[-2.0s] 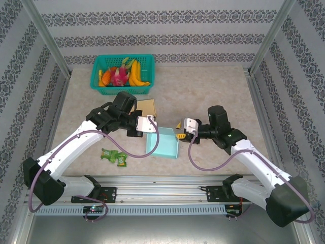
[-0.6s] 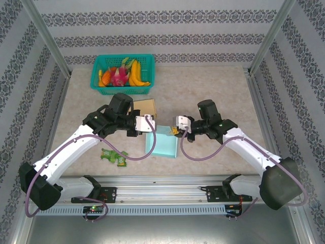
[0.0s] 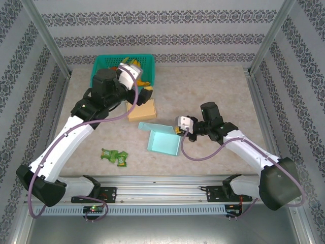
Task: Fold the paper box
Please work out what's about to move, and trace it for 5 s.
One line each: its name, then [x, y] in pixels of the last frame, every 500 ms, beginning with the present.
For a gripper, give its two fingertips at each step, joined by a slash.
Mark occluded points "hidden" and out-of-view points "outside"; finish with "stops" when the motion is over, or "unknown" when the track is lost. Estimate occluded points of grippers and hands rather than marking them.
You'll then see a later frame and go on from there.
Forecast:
light blue paper box: [162, 139] [162, 136] [161, 137] [161, 139] [162, 143] [164, 146] [165, 146] [166, 146] [167, 148] stops
robot's left gripper: [133, 75]/[151, 88] [119, 108]/[136, 101] [137, 125]/[152, 114] [145, 128]/[159, 119] [146, 135]/[158, 128] [149, 138]/[160, 132] [151, 136]/[163, 131] [151, 140]/[163, 136] [149, 142]/[161, 138] stops
robot's right gripper: [174, 131]/[174, 131] [174, 129]/[174, 129] [173, 130]/[173, 130] [173, 130]/[173, 130] [173, 135]/[173, 132] [177, 139]/[177, 135] [176, 140]/[176, 136] [179, 143]/[179, 136] [188, 147]/[187, 136] [188, 135]/[193, 124] [190, 131]/[199, 129]

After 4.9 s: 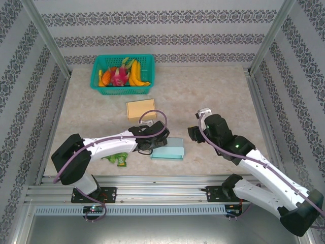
robot's left gripper: [149, 143]/[162, 140] [149, 144]/[162, 140] [148, 144]/[161, 141] [145, 145]/[161, 142] [142, 153]/[158, 150] [146, 149]/[161, 147] [150, 142]/[164, 140] [150, 142]/[164, 140] [146, 143]/[163, 141] [147, 142]/[164, 138] [150, 145]/[166, 139]
robot's right gripper: [191, 128]/[201, 124] [184, 138]/[193, 136] [180, 144]/[189, 141] [179, 148]/[188, 145] [179, 151]/[188, 148] [178, 153]/[188, 150] [179, 149]/[190, 147] [182, 144]/[192, 143] [179, 143]/[189, 142] stops

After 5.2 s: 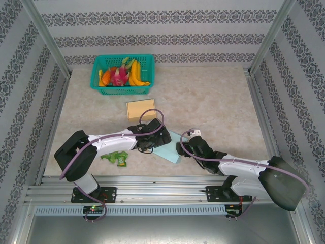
robot's right gripper: [179, 144]/[189, 142] [177, 142]/[188, 141] [177, 142]/[187, 140] [179, 143]/[188, 141] [178, 156]/[186, 154] [176, 156]/[183, 155] [175, 159]/[182, 158] [172, 159]/[179, 158] [171, 159]/[178, 157] [172, 158]/[179, 157] [173, 157]/[179, 156]

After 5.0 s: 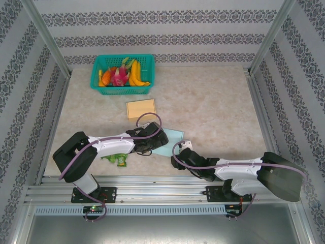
robot's left gripper: [149, 146]/[164, 140] [149, 146]/[163, 140] [149, 146]/[163, 140] [149, 146]/[163, 140] [149, 146]/[163, 140] [149, 146]/[163, 140] [148, 132]/[165, 129] [151, 124]/[167, 124] [152, 124]/[168, 124] [153, 128]/[168, 128] [152, 131]/[167, 130]
robot's right gripper: [173, 157]/[179, 156] [174, 156]/[181, 154] [175, 155]/[182, 153] [176, 155]/[182, 153] [176, 151]/[182, 149] [176, 146]/[182, 145] [181, 148]/[187, 147] [182, 156]/[188, 154] [182, 157]/[188, 155] [182, 157]/[188, 156] [180, 154]/[187, 153]

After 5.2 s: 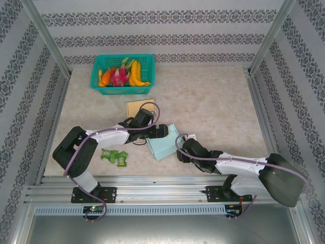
robot's left gripper: [151, 133]/[166, 132] [149, 138]/[164, 136] [141, 134]/[157, 132] [142, 127]/[159, 126] [148, 128]/[163, 129] [152, 130]/[167, 131] [153, 131]/[167, 132] [155, 132]/[169, 133] [158, 133]/[172, 134] [162, 135]/[176, 136] [162, 135]/[176, 135]
robot's right gripper: [179, 152]/[186, 150] [179, 143]/[186, 142] [179, 141]/[187, 140] [184, 140]/[189, 140] [192, 143]/[192, 143] [184, 141]/[184, 141] [181, 141]/[181, 141] stops

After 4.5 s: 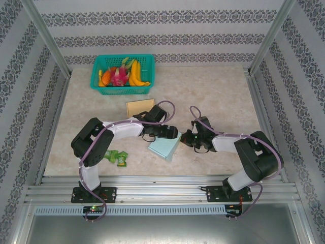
light blue paper box: [166, 143] [167, 143] [167, 143] [167, 143] [167, 143] [166, 141] [166, 137] [166, 135] stops
robot's left gripper: [162, 135]/[176, 136] [162, 135]/[176, 135] [159, 135]/[174, 134] [149, 133]/[165, 132] [144, 142]/[160, 141] [148, 145]/[163, 145] [153, 139]/[168, 138] [146, 135]/[162, 134] [146, 139]/[161, 138] [149, 142]/[164, 141] [153, 145]/[168, 145]
robot's right gripper: [181, 140]/[181, 140] [181, 140]/[181, 140] [186, 140]/[186, 140] [192, 143]/[192, 143] [185, 158]/[185, 158] [178, 152]/[178, 152] [173, 140]/[173, 140] [178, 141]/[178, 141] [178, 155]/[178, 155] [177, 154]/[177, 154] [175, 154]/[175, 154]

